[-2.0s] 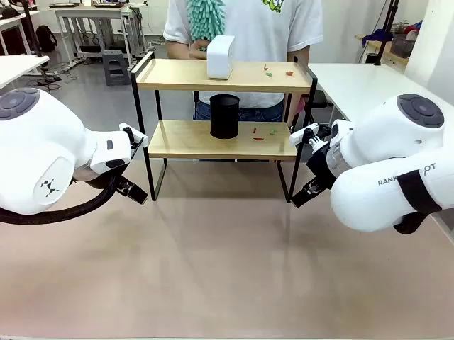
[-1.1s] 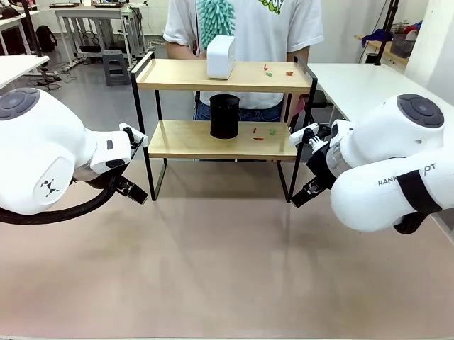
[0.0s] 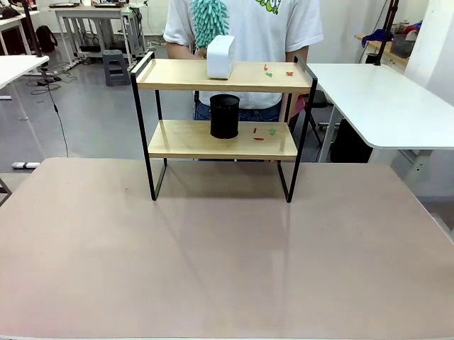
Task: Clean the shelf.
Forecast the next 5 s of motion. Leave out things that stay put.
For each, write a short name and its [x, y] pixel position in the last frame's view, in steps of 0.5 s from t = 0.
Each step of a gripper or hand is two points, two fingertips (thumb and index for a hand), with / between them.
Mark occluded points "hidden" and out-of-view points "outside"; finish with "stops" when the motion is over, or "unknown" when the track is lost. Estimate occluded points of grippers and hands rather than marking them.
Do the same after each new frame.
turquoise microfiber duster: [210, 12] [175, 27] [107, 65] [111, 72] [111, 73] [110, 74] [112, 75] [110, 75] [105, 82] [91, 77] [72, 89]
hand on the left: [208, 48]/[213, 55] [187, 47]/[188, 57] [139, 43]/[137, 57] [136, 48]/[132, 62] [135, 48]/[131, 62] [134, 49]/[131, 62] [135, 49]/[131, 63] [134, 51]/[131, 65] [137, 74]/[138, 86] [165, 133]/[162, 145] [168, 144]/[166, 156]
hand on the right: [270, 150]/[270, 161] [269, 150]/[269, 161] [268, 150]/[268, 161] [267, 150]/[267, 161] [267, 150]/[267, 161] [267, 150]/[267, 161] [267, 150]/[267, 161] [266, 150]/[266, 161] [264, 150]/[264, 161] [257, 148]/[257, 159] [249, 118]/[242, 130]
robot's left gripper: outside outside outside outside [44, 65]/[39, 105] [78, 65]/[77, 103] [84, 77]/[84, 99] [92, 82]/[92, 98] [93, 87]/[93, 93] [80, 83]/[80, 88] outside

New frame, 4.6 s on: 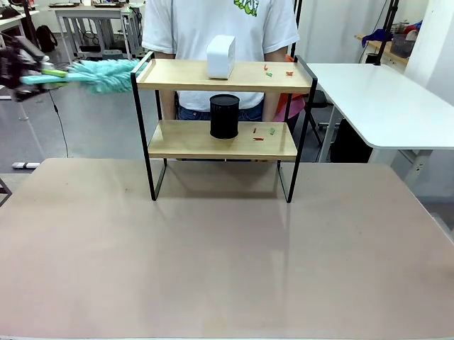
turquoise microfiber duster: [89, 76] [67, 93] [46, 109] [25, 126] [25, 126] [25, 126] [55, 91] [86, 55] [115, 26] [142, 27] [177, 51]
white box-shaped device: [221, 57] [221, 57] [221, 57] [221, 57] [228, 32] [235, 7] [233, 5] [232, 2] [231, 0] hidden hidden
hand on the left: [170, 145]/[167, 157] [168, 144]/[165, 156] [166, 143]/[163, 154] [163, 142]/[160, 153] [166, 142]/[163, 154] [169, 143]/[166, 156] [167, 143]/[164, 156] [165, 143]/[163, 156] [166, 144]/[164, 157] [181, 148]/[178, 160] [196, 149]/[194, 160]
hand on the right: [255, 147]/[255, 159] [248, 110]/[238, 123] [240, 74]/[221, 87] [233, 37]/[204, 51] [240, 25]/[214, 34] [248, 14]/[224, 17] [246, 9]/[224, 11] [244, 4]/[224, 5] [243, 0]/[226, 0] [253, 0]/[236, 0] [271, 0]/[254, 0]
robot's left gripper: [62, 78]/[62, 84] outside outside outside outside outside outside [44, 49]/[41, 52] [40, 45]/[37, 48] [109, 47]/[105, 48] [148, 67]/[144, 68]

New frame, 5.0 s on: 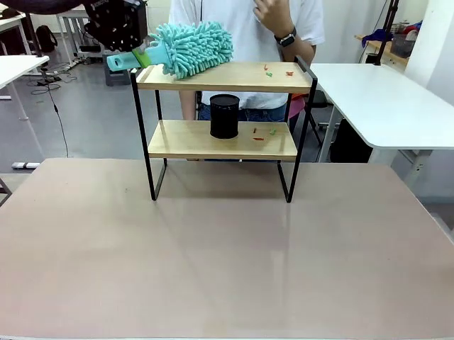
turquoise microfiber duster: [177, 51] [189, 59] [200, 68] [211, 76] [187, 70] [139, 43] [43, 11] [21, 61] [16, 85] [11, 81] [13, 82]
white box-shaped device: hidden hidden hidden hidden hidden hidden hidden [237, 25] [231, 44] [228, 57] [228, 57]
orange paper scrap: [265, 68] hidden hidden hidden [276, 226] stops
green paper scrap: [269, 74] hidden hidden hidden [307, 205] stops
orange paper scrap: [289, 74] hidden hidden hidden [308, 234] stops
hand on the right: [271, 0]/[254, 0] [273, 0]/[255, 0] [275, 0]/[257, 0] [277, 0]/[258, 0] [273, 0]/[256, 0] [271, 0]/[254, 0] [266, 0]/[249, 0] [237, 5]/[240, 17] [210, 20]/[218, 14] [216, 54]/[215, 48] [236, 98]/[231, 120]
robot's left gripper: [148, 67]/[144, 68] [159, 70]/[154, 71] [181, 85]/[177, 85] [151, 85]/[149, 87] [108, 78]/[108, 80] [75, 49]/[76, 53] outside outside outside outside outside

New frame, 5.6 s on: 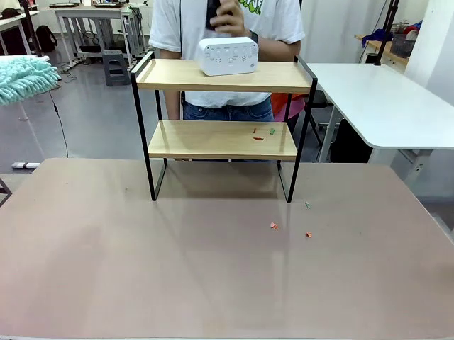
turquoise microfiber duster: [13, 82] [32, 156] [71, 178] [105, 136] [107, 138] [132, 140] [183, 128] [211, 134] [233, 145] [268, 163] [231, 142]
black mesh pen holder: [220, 11] [217, 4] [217, 14] [221, 7] [228, 7] [253, 4] [264, 2] stops
small red paper scrap: [255, 130] [255, 130] [255, 130] [255, 130] [255, 130] [255, 130] [255, 130] hidden hidden hidden [292, 204]
long red paper scrap: [258, 139] [258, 139] [258, 139] [258, 139] [258, 139] [258, 139] [258, 139] [260, 139] [262, 140] hidden [282, 201]
green paper scrap: [272, 132] [272, 132] [272, 132] [272, 132] [272, 132] [272, 132] [272, 132] [272, 132] [272, 132] [330, 191] [330, 191]
hand on the left: [184, 148]/[182, 159] [179, 147]/[177, 159] [180, 147]/[178, 159] [178, 147]/[176, 159] [184, 148]/[181, 160] [197, 149]/[194, 160] [207, 149]/[204, 160] [209, 149]/[206, 160] [209, 149]/[206, 160] outside [208, 149]/[205, 160]
hand on the right: [234, 0]/[216, 8] [233, 0]/[214, 1] [232, 2]/[216, 5] [237, 0]/[220, 7] [244, 0]/[226, 6] [270, 0]/[253, 3] [280, 0]/[260, 6] stops
robot's left gripper: outside outside outside [78, 164]/[77, 169] [69, 167]/[68, 172] [108, 174]/[106, 178] [177, 154]/[175, 158] [195, 161]/[192, 164] [218, 171]/[215, 174] [249, 190]/[245, 193] [201, 167]/[198, 171]

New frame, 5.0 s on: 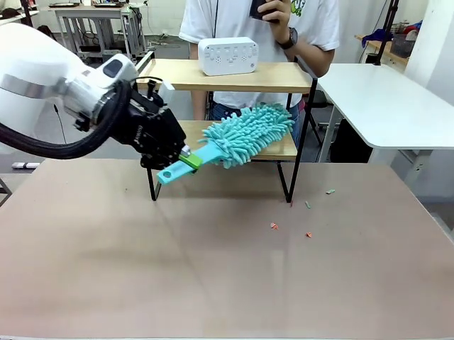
turquoise microfiber duster: [231, 142] [209, 147] [134, 127] [59, 107] [17, 93] [26, 86] [34, 79] [66, 101] [135, 166] [203, 231] [223, 240]
black mesh pen holder: [264, 1] [265, 2] [260, 10] [254, 18] [247, 36] [238, 66] [229, 97] [223, 115] stops
hand on the left: [208, 149]/[205, 160] [208, 149]/[205, 160] [207, 149]/[204, 160] [206, 149]/[202, 160] [204, 149]/[201, 160] [202, 149]/[199, 160] [200, 149]/[197, 160] [198, 149]/[195, 160] [195, 149]/[192, 160] [192, 149]/[189, 160] [203, 148]/[200, 160]
hand on the right: [280, 0]/[258, 8] [282, 0]/[260, 9] [275, 3]/[256, 11] [268, 7]/[251, 14] [261, 20]/[249, 28] [253, 49]/[249, 60] [245, 77]/[249, 93] [245, 102]/[253, 119] [259, 122]/[263, 136] [272, 141]/[273, 153] [297, 146]/[296, 158]
robot's left gripper: [201, 167]/[198, 171] [172, 171]/[170, 176] [15, 174]/[18, 181] outside outside outside outside outside outside outside/[1, 239] [50, 221]/[53, 230]
robot's right gripper: outside outside outside outside outside outside outside outside [420, 93]/[437, 50] [368, 94]/[376, 54] [281, 163]/[281, 129]

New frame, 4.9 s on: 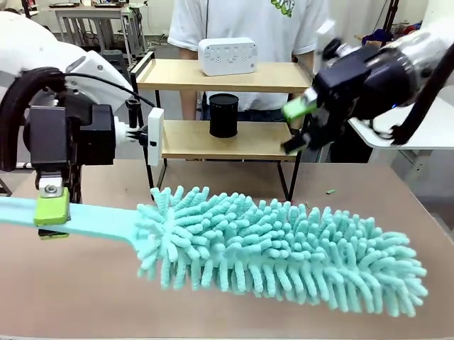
turquoise microfiber duster: [223, 246] [220, 212] [220, 200] [221, 196] [221, 198] [222, 201] [233, 196] [287, 153] [399, 61] [429, 129] [429, 120]
hand on the left: [199, 149]/[196, 160] [219, 147]/[216, 158] [208, 148]/[205, 159] [192, 148]/[189, 159] [190, 148]/[187, 159] [191, 148]/[188, 160] [193, 149]/[190, 160] outside [196, 149]/[193, 161] stops
hand on the right: [295, 145]/[294, 157] [302, 150]/[304, 162] [290, 144]/[289, 156] [277, 145]/[276, 156] [276, 145]/[275, 157] [279, 145]/[278, 157] [283, 147]/[282, 158] [285, 148]/[285, 159] [286, 149]/[285, 160] [307, 144]/[306, 156] [382, 132]/[364, 145]
robot's left gripper: [49, 224]/[52, 233] [59, 203]/[63, 213] [74, 196]/[77, 205] [71, 194]/[75, 203] [71, 191]/[75, 200] [72, 195]/[76, 204] [58, 153]/[83, 205] outside/[1, 149] outside/[4, 125] outside outside
robot's right gripper: [285, 147]/[286, 111] [300, 199]/[311, 163] [313, 209]/[328, 173] [314, 214]/[325, 191] [320, 220]/[330, 201] [323, 216]/[327, 210] [325, 216]/[329, 210] [362, 165]/[367, 158] outside [445, 156]/[444, 150] outside

